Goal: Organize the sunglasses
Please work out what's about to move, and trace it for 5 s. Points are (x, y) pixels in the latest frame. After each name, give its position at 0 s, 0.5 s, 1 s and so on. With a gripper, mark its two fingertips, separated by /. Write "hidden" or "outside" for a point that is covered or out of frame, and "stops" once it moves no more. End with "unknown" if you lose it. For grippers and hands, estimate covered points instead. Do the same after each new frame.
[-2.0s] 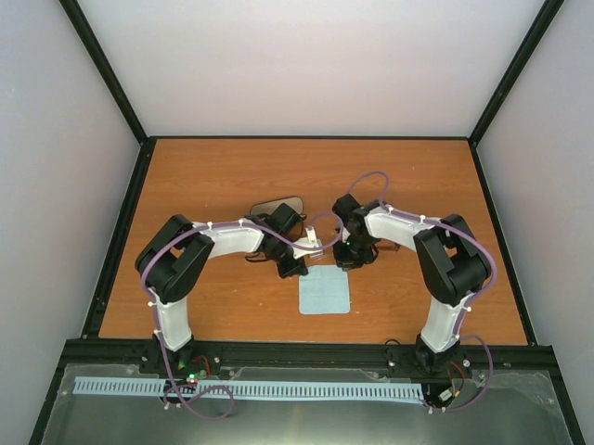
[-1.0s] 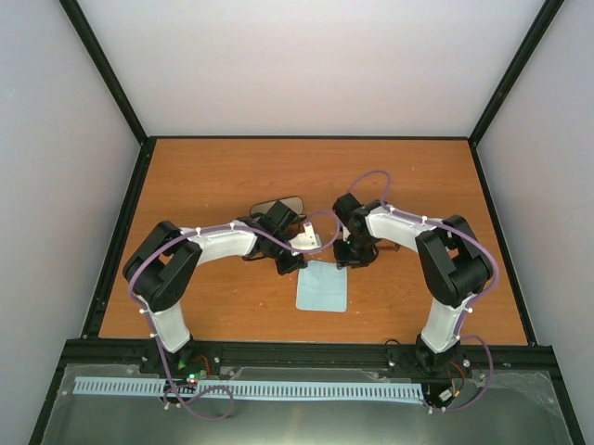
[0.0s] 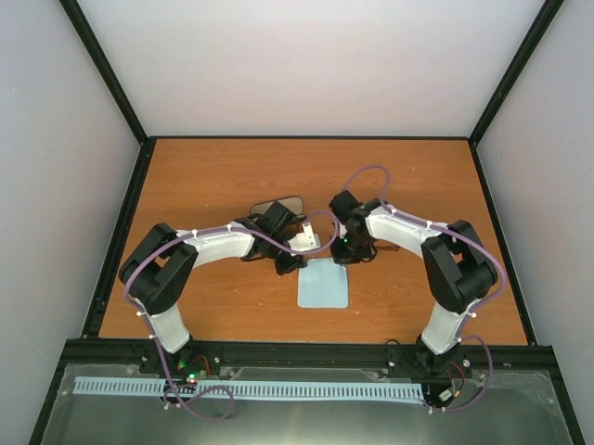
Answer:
light blue cleaning cloth: (323, 283) (322, 286) (322, 289) (322, 293) stops
robot's left gripper: (306, 266)/(306, 266) (304, 269)/(304, 269) (304, 276)/(304, 276) (303, 283)/(303, 283) (303, 286)/(303, 288) (298, 292)/(298, 293) (294, 279)/(294, 279) (293, 277)/(293, 277) (295, 278)/(295, 278) (296, 279)/(296, 279) (297, 282)/(297, 283)
robot's right gripper: (341, 263)/(342, 263) (342, 270)/(343, 270) (340, 278)/(341, 278) (342, 286)/(343, 286) (341, 291)/(342, 291) (338, 294)/(348, 294) (341, 285)/(348, 285) (341, 286)/(349, 286) (334, 280)/(339, 280) (327, 288)/(334, 287) (327, 291)/(332, 290)

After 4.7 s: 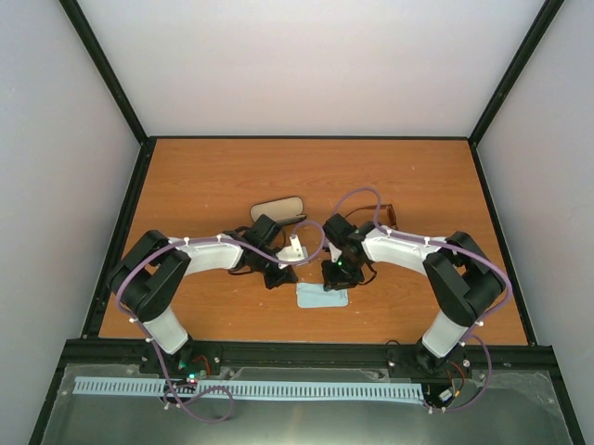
robot's right gripper: (325, 289)/(334, 288) (329, 292)/(329, 292) (325, 290)/(336, 289) (331, 289)/(342, 288) (333, 291)/(344, 290) stops

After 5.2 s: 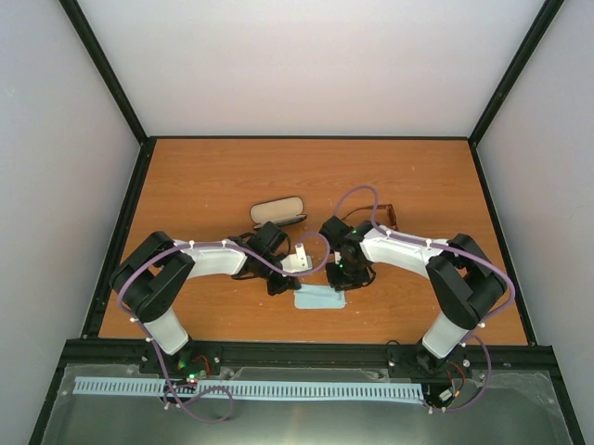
robot's left gripper: (300, 288)/(300, 288) (301, 285)/(301, 285) (298, 284)/(299, 289) (299, 283)/(300, 288) (299, 283)/(300, 287) (298, 282)/(299, 287) (297, 283)/(298, 287) (296, 282)/(297, 287) (289, 271)/(290, 274) (287, 263)/(288, 267) (291, 275)/(292, 282)
robot's right gripper: (337, 289)/(343, 288) (339, 284)/(348, 283) (332, 290)/(343, 288) (333, 294)/(342, 293) (337, 295)/(339, 295) (340, 292)/(343, 291) (339, 287)/(346, 286) (338, 288)/(341, 288) (333, 276)/(334, 275) (324, 253)/(327, 253) (328, 283)/(340, 281)

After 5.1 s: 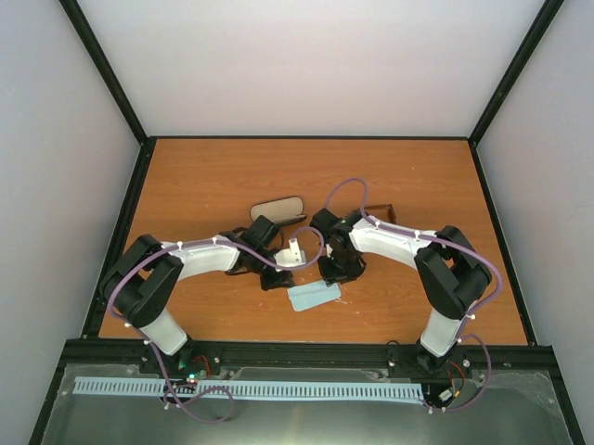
robot's left gripper: (292, 278)/(294, 286) (294, 287)/(295, 294) (296, 288)/(296, 288) (299, 274)/(299, 274) (287, 289)/(287, 289) stops
robot's right gripper: (328, 284)/(340, 282) (331, 289)/(343, 287) (332, 288)/(344, 286) (336, 277)/(351, 275) (332, 271)/(348, 271) (325, 270)/(342, 268) (319, 275)/(336, 272) (317, 277)/(332, 272) (319, 278)/(327, 275) (321, 277)/(322, 277) (321, 277)/(321, 277)

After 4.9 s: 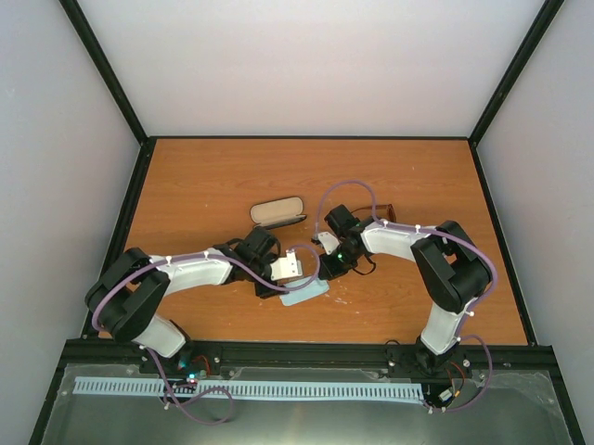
light blue cleaning cloth: (303, 290) (303, 290) (303, 290) (303, 290) (303, 289) (303, 289) (303, 289) (302, 285) (301, 273) (294, 260) (281, 246)
robot's left gripper: (284, 273)/(287, 292) (284, 270)/(284, 273) (281, 288)/(281, 290) (280, 292)/(280, 292) (281, 279)/(282, 287) (280, 282)/(281, 286) (282, 286)/(282, 286) (281, 279)/(281, 279) (280, 273)/(280, 273) (279, 261)/(279, 261) (264, 242)/(264, 242)
robot's right gripper: (321, 277)/(321, 277) (321, 277)/(322, 277) (321, 277)/(322, 277) (321, 277)/(322, 277) (321, 277)/(322, 277) (321, 278)/(322, 277) (321, 278)/(322, 277) (325, 275)/(326, 275) (324, 263)/(324, 263) (320, 249)/(321, 248) (309, 235)/(309, 234)

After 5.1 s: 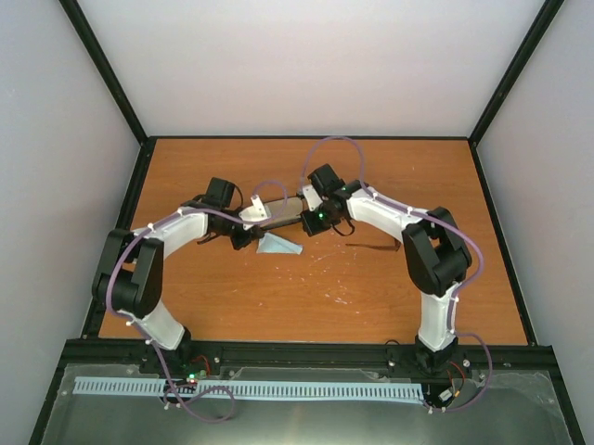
robot's right gripper: (305, 229)/(306, 229) (304, 239)/(313, 236) (289, 253)/(296, 247) (287, 252)/(292, 248) (287, 254)/(291, 251) (291, 253)/(291, 253) (303, 251)/(304, 250) (293, 254)/(300, 249) (289, 255)/(296, 250) (288, 257)/(296, 251) (293, 253)/(293, 252)

